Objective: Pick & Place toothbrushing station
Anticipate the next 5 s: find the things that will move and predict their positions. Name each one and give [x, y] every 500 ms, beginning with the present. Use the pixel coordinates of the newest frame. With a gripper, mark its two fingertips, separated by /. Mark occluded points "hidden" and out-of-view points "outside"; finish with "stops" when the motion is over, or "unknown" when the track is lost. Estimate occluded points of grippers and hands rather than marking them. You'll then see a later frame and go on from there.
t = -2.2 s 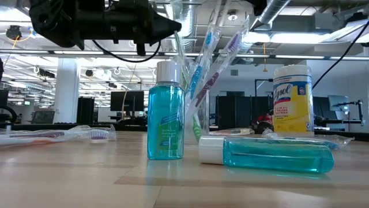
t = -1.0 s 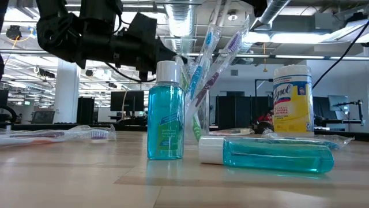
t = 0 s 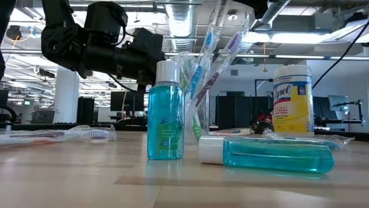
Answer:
robot's left gripper: [185, 78]/[186, 78] [184, 80]/[187, 77] [183, 80]/[188, 75] [181, 82]/[188, 75] [176, 76]/[183, 68] [161, 70]/[165, 62] stops
robot's right gripper: outside outside outside/[229, 2] outside/[229, 3] outside/[230, 6] [243, 25]/[242, 33] [268, 66]/[267, 72] [271, 110]/[273, 110] [269, 121]/[272, 122] [265, 129]/[268, 130] [265, 135]/[268, 135]

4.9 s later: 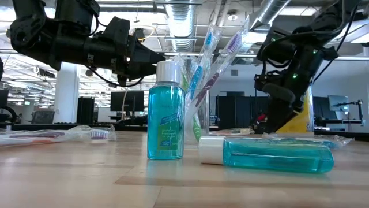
wrapped light-blue toothbrush: [307, 140] [289, 139] [280, 137] [273, 130] [260, 112] [247, 85] [235, 51] [222, 22] [216, 11] [214, 8] [212, 6]
wrapped blue toothbrush: [195, 79] [195, 79] [195, 79] [195, 79] [195, 79] [195, 79] [195, 79] [194, 79] [192, 80] [190, 82] [189, 84]
robot's left gripper: [162, 70]/[165, 61] [162, 70]/[165, 61] [162, 70]/[165, 62] [162, 70]/[165, 62] [162, 70]/[165, 61] [163, 69]/[166, 59] [165, 54]/[166, 40] [167, 25]/[164, 7] outside outside outside
robot's right gripper: [266, 133]/[269, 134] [264, 139]/[264, 139] [261, 137]/[261, 137] [245, 121]/[245, 121] [225, 90]/[225, 90] [216, 67]/[216, 67] [204, 27]/[204, 27] outside outside outside outside

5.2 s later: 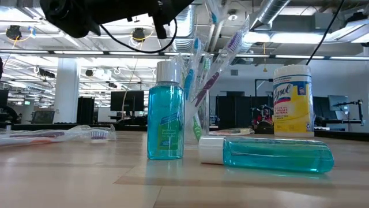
wrapped light-blue toothbrush: [211, 5] [214, 5] [215, 8] [213, 12] [210, 16] [204, 17] [199, 21] [195, 33] [194, 37] [190, 31] [189, 46]
robot's left gripper: outside outside outside outside outside outside outside outside outside [197, 23]/[197, 22] [190, 24]/[190, 23]
robot's right gripper: outside outside outside outside outside outside outside outside/[239, 1] stops

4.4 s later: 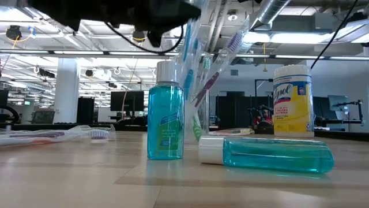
wrapped light-blue toothbrush: [190, 28] [189, 43] [188, 59] [187, 68] [186, 74] [186, 68] [186, 51] [188, 58] [192, 77] stops
wrapped purple toothbrush: [210, 83] [206, 82] [202, 81] stops
robot's left gripper: [201, 16]/[201, 15] [190, 24]/[190, 23] [197, 44]/[197, 44] [197, 51]/[197, 50] [197, 54]/[197, 49] [196, 44]/[196, 33] [190, 20]/[187, 4] [189, 15]/outside outside outside [169, 12]/outside

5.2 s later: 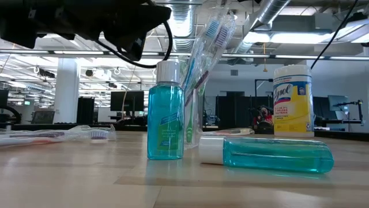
small teal mouthwash bottle: [166, 112] [166, 112] [166, 112] [166, 112] [166, 112] [166, 112] [166, 108] [167, 90] [169, 71] [165, 40] [160, 25]
robot's left gripper: [170, 14]/outside [185, 43]/[178, 31] [184, 60]/[175, 48] [182, 71]/[174, 61] [182, 71]/[174, 61] [182, 72]/[174, 62] [192, 79]/[184, 70] [191, 78]/[185, 71] [191, 77]/[186, 72] [185, 7]/outside [167, 1]/outside
robot's right gripper: outside/[238, 0] outside/[238, 1] [237, 2]/[235, 7] stops

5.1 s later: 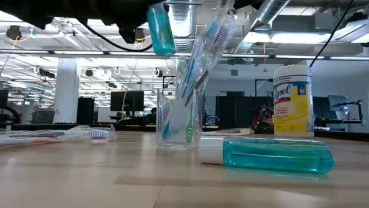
small teal mouthwash bottle: [160, 25] [170, 44] [169, 53] [168, 56] [168, 56] [178, 74] [178, 85] [175, 100] [174, 106] [173, 113] [174, 113]
robot's left gripper: [169, 9]/[167, 0] [176, 30]/[177, 24] [176, 39]/[177, 33] [175, 43]/[176, 37] [175, 43]/[176, 37] [186, 59]/[189, 55] [189, 72]/[191, 69] [189, 88]/[191, 85] [189, 90]/[191, 87] [188, 90]/[191, 86] [190, 83]/[192, 79]
robot's right gripper: [237, 2]/[235, 7] [236, 2]/[235, 7] outside/[226, 2] [214, 15]/[213, 19] [218, 12]/[217, 16] [225, 17]/[223, 21] stops

